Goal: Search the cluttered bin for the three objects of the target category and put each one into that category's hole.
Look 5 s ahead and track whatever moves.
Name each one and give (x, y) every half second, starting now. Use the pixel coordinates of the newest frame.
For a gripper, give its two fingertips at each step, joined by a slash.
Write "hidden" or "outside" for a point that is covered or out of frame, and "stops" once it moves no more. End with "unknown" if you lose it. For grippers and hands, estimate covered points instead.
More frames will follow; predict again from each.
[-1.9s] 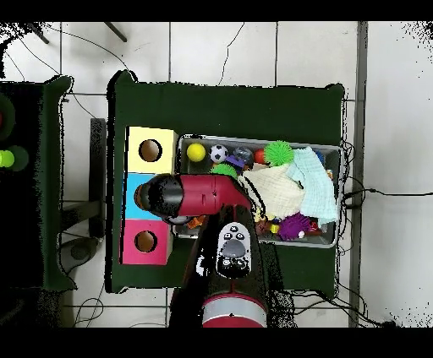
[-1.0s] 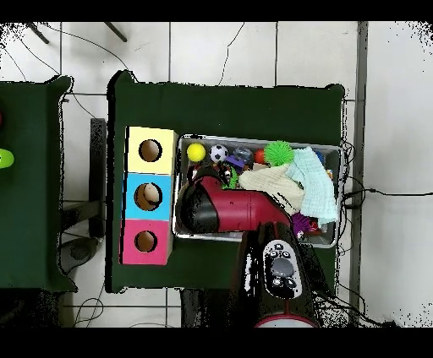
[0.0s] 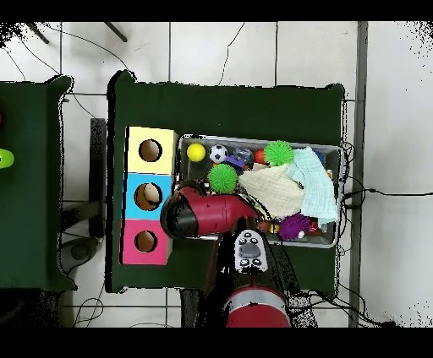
gripper: (189, 178)/(202, 177) (185, 184)/(197, 182) (185, 185)/(197, 183) (189, 187)/(201, 185) (202, 186)/(215, 185) (208, 185)/(221, 185) (189, 187)/(201, 187) (184, 187)/(196, 187) (184, 187)/(196, 187) (186, 188)/(198, 187) (193, 188)/(206, 187)

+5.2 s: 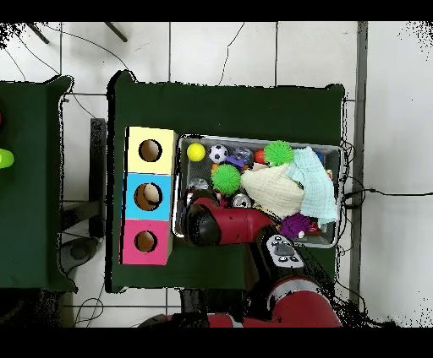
gripper: (196, 187)/(209, 186) (196, 187)/(208, 187) (195, 189)/(208, 188) (194, 184)/(206, 184) (194, 179)/(206, 179) (194, 179)/(206, 178) (192, 182)/(204, 181) (194, 186)/(206, 184) (195, 185)/(207, 184) (199, 185)/(211, 184) (211, 187)/(223, 186)

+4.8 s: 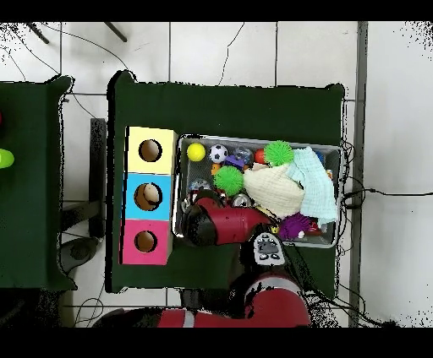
gripper: (203, 186)/(215, 185) (215, 185)/(227, 185) (209, 181)/(221, 181) (190, 182)/(201, 183) (188, 182)/(199, 183) (188, 183)/(199, 183) (187, 186)/(187, 186) (187, 187)/(187, 187) (187, 188)/(199, 188) (187, 190)/(199, 189) (188, 193)/(200, 192)

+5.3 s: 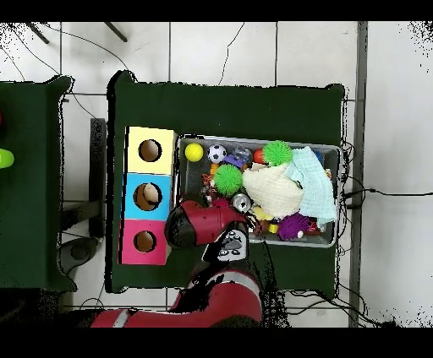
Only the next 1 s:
gripper: (194, 192)/(205, 190) (206, 189)/(218, 188) (211, 188)/(223, 188)

